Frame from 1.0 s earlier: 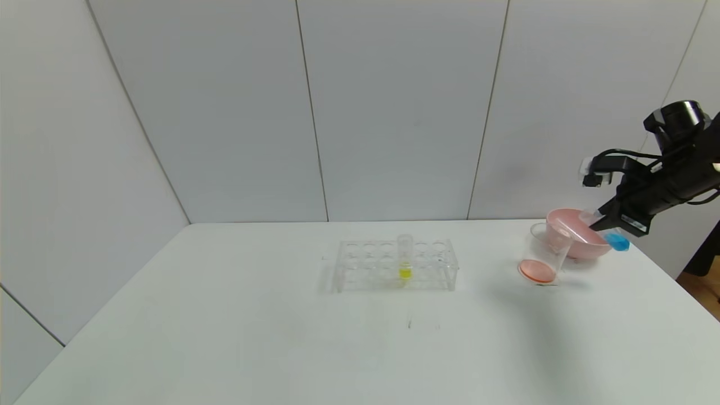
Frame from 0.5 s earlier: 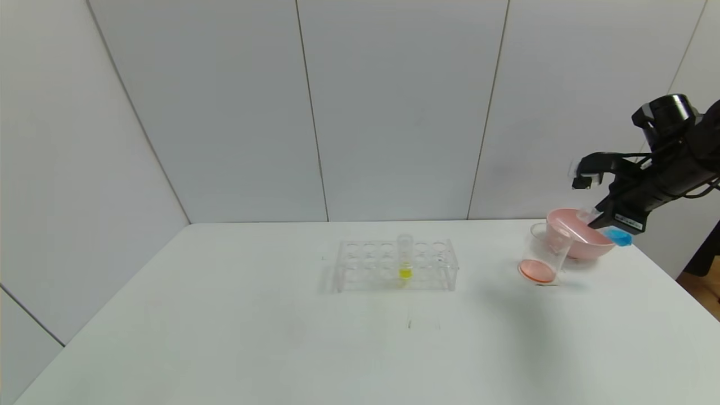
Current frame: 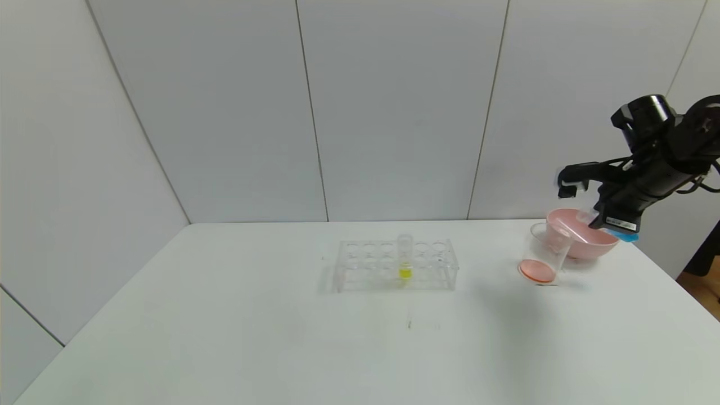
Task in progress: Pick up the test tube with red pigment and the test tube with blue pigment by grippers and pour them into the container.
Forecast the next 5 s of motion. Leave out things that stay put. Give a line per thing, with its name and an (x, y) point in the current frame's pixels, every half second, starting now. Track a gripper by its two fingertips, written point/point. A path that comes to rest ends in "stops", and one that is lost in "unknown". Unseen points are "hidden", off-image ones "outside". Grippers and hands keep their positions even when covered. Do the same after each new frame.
test tube with blue pigment: (608, 226) (604, 228) (601, 228) (601, 225) (602, 220) (605, 215) (604, 215) (602, 215) (595, 217) (601, 219) (627, 211)
robot's right gripper: (594, 224)/(596, 213) (585, 228)/(586, 216) (582, 229)/(583, 217) (584, 227)/(584, 214) (584, 225)/(583, 213) (587, 221)/(585, 209) (585, 221)/(583, 209) (586, 221)/(583, 209) (578, 222)/(577, 210) (590, 216)/(594, 206) (621, 196)/(629, 191)

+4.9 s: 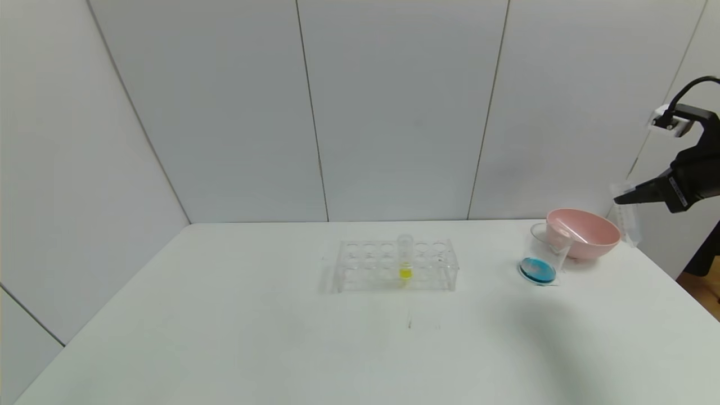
test tube with blue pigment: (627, 215) (631, 182) (619, 192) (604, 201) (596, 208) (594, 216) (593, 226) (593, 236) stops
robot's right gripper: (619, 202)/(627, 196) (631, 162)/(642, 161) (629, 173)/(642, 174) (609, 186)/(621, 187) (600, 195)/(611, 196) (593, 196)/(612, 197) (575, 193)/(608, 194) (532, 183)/(570, 182) (568, 160)/(615, 158) (701, 146)/outside outside

